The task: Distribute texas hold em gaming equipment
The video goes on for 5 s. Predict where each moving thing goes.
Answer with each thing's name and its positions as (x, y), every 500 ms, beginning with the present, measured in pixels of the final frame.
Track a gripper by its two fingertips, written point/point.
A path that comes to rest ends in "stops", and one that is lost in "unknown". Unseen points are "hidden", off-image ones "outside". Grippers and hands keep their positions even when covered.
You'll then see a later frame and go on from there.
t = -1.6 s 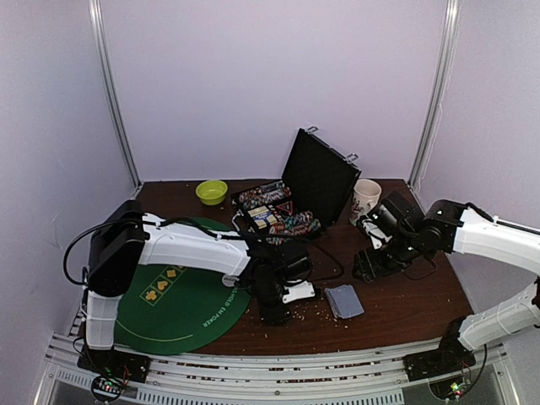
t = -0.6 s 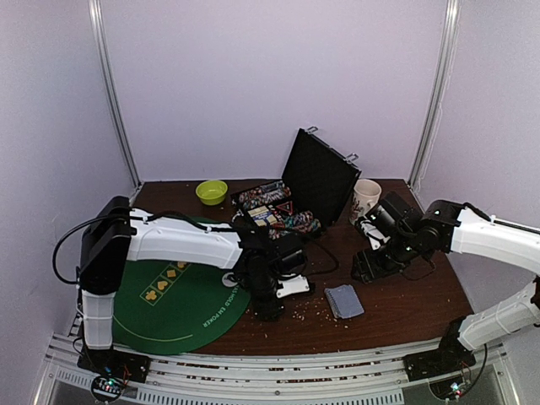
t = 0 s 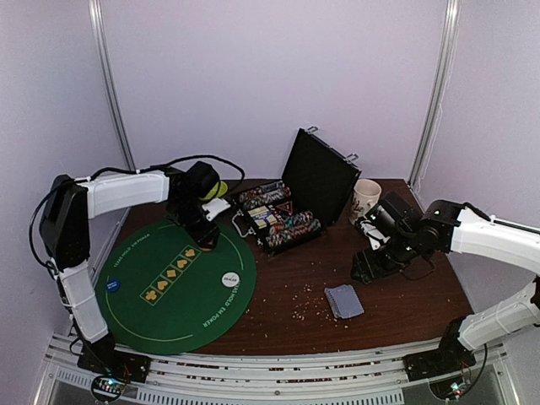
orange round blind button: (206, 247) (187, 239) (175, 234) stops
left gripper: (201, 247)/(213, 246) (182, 238)/(195, 239) (168, 230)/(184, 235) (159, 196)/(170, 191) (156, 187)/(164, 176) (161, 211)/(170, 200) (164, 229)/(174, 217) stops
right gripper: (353, 275)/(365, 281) (353, 276)/(365, 281) (351, 276)/(364, 282) (331, 240)/(341, 248) (311, 221)/(320, 229) (290, 226)/(301, 231) (275, 230)/(287, 232) stops

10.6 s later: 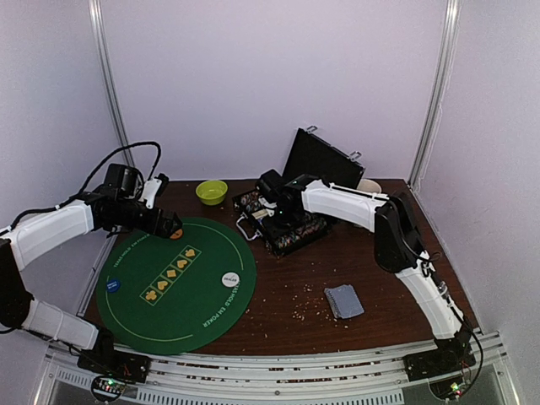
left gripper: (171, 235)/(181, 224) (172, 235)/(182, 224) (172, 235)/(182, 224) (175, 236)/(189, 224) (179, 238)/(197, 224) (217, 252)/(221, 231) (247, 258)/(242, 233) (250, 246)/(246, 228) (250, 244)/(246, 229) stops
right gripper: (275, 232)/(289, 227) (275, 232)/(289, 227) (276, 231)/(290, 226) (273, 216)/(286, 214) (270, 199)/(282, 201) (256, 220)/(268, 224) (243, 237)/(256, 242) (239, 233)/(251, 238) stops

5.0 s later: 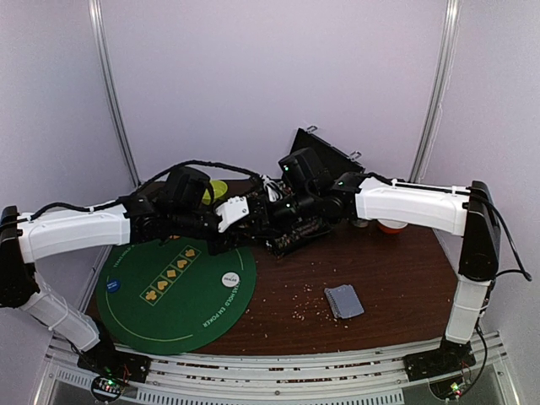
small stack of poker chips: hidden hidden (230, 260) (220, 252) (195, 242) (179, 239) hidden hidden hidden hidden hidden
left gripper: (250, 240)/(246, 230) (252, 257)/(249, 245) (242, 267)/(239, 253) (227, 264)/(223, 249) (200, 253)/(199, 239) (167, 248)/(172, 236) (130, 241)/(138, 234) (117, 247)/(126, 241) (112, 258)/(121, 251) (108, 267)/(117, 259) (109, 268)/(118, 259)
right gripper: (238, 230)/(250, 236) (244, 238)/(253, 248) (242, 237)/(251, 250) (252, 235)/(261, 250) (278, 225)/(289, 237) (298, 226)/(312, 234) (314, 238)/(330, 247) (320, 241)/(336, 250) (323, 241)/(337, 249) stops

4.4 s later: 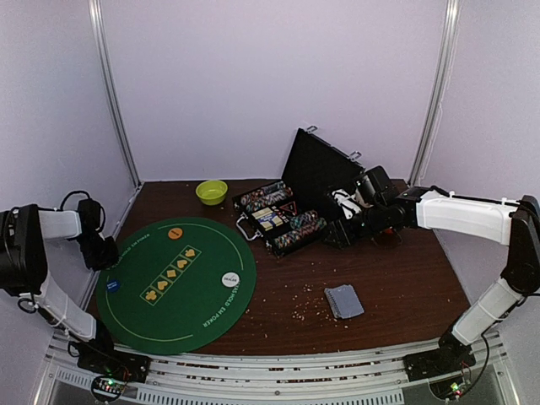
left gripper: (108, 267)/(116, 259) (109, 268)/(118, 259) (110, 269)/(119, 259) (111, 270)/(120, 259) (106, 273)/(127, 252) (119, 241)/(132, 225) (133, 208)/(137, 197) (146, 211)/(151, 202) (157, 215)/(163, 207) (167, 214)/(173, 206) (176, 213)/(184, 205)
right gripper: (325, 240)/(339, 248) (325, 240)/(339, 247) (325, 239)/(340, 246) (325, 238)/(340, 246) (325, 235)/(340, 242) (290, 210)/(302, 219) (254, 185)/(262, 195) (248, 194)/(256, 204) (246, 201)/(253, 211) (248, 198)/(255, 208) (250, 195)/(257, 205)

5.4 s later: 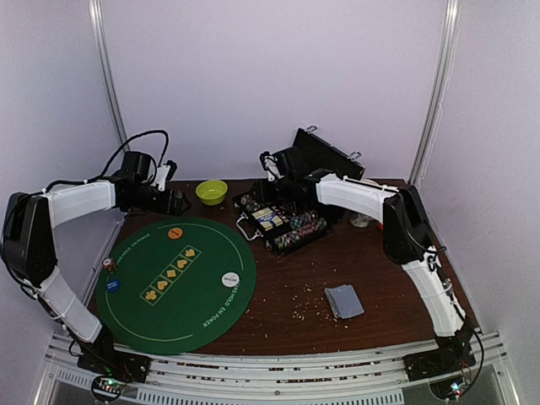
right gripper: (251, 193)/(259, 202) (246, 216)/(257, 225) (244, 225)/(257, 235) (249, 227)/(261, 237) (257, 233)/(269, 243) (258, 233)/(270, 243) (260, 239)/(273, 247) (259, 239)/(272, 248) (247, 219)/(258, 229) (247, 222)/(257, 231) (248, 224)/(258, 234)

